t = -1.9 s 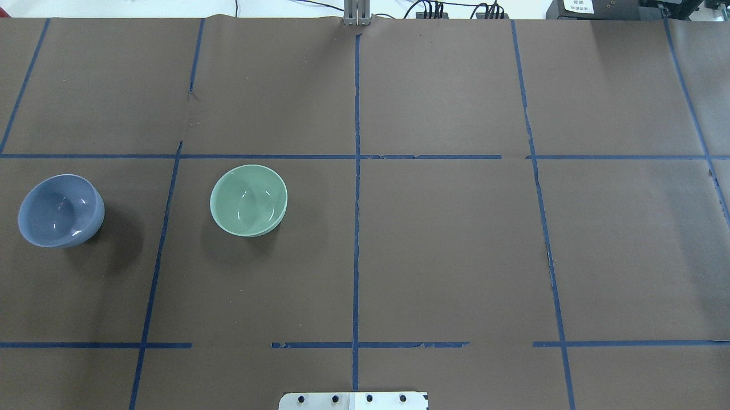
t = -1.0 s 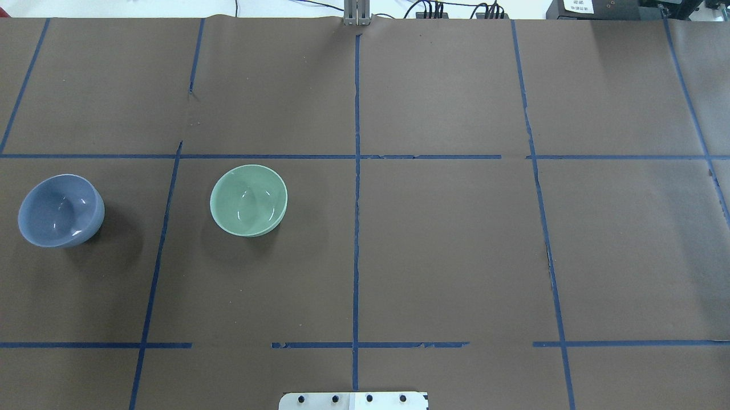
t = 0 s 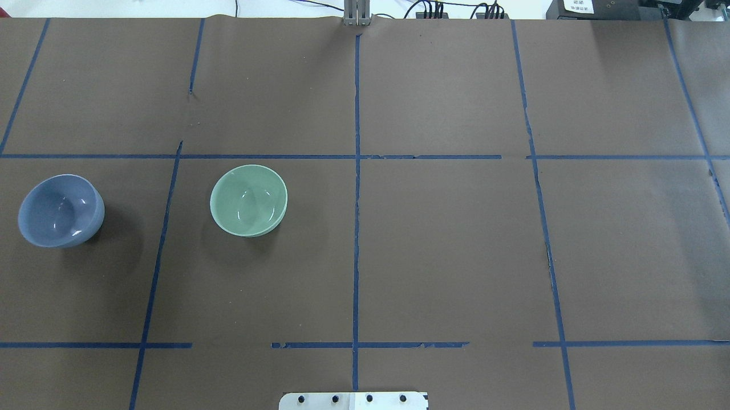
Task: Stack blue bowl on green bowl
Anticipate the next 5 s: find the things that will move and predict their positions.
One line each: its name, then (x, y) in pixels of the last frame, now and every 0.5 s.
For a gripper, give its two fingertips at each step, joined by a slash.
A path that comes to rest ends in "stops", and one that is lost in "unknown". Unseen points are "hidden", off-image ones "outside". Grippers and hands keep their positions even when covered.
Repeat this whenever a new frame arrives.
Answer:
blue bowl: (62, 211) (62, 211) (62, 211) (46, 194) (30, 176) (28, 160) (105, 151) (180, 156) (215, 170) (237, 179) (245, 196)
robot's left gripper: outside outside/(30, 203) (8, 214)/(47, 215) (30, 216)/(39, 216) (29, 209)/(31, 210) outside (35, 133)/(38, 132) (149, 166)/(151, 166) (196, 184)/(198, 183) (201, 188)/(203, 188) (198, 191)/(212, 189)

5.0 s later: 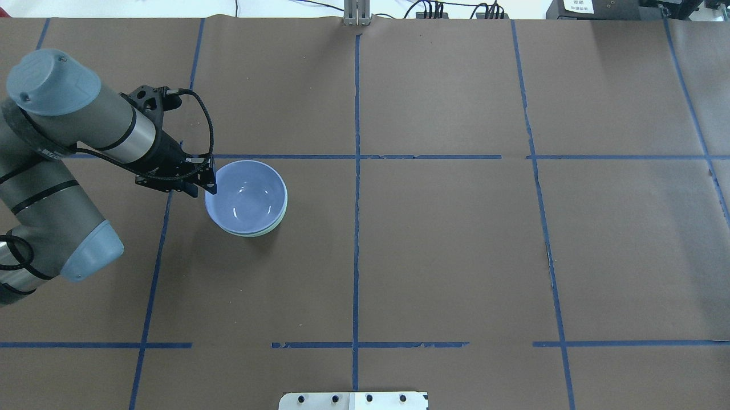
robot's left gripper: (198, 191)/(212, 189) (180, 188)/(221, 181) (128, 134)/(171, 136) outside/(32, 101) outside outside outside outside outside outside outside

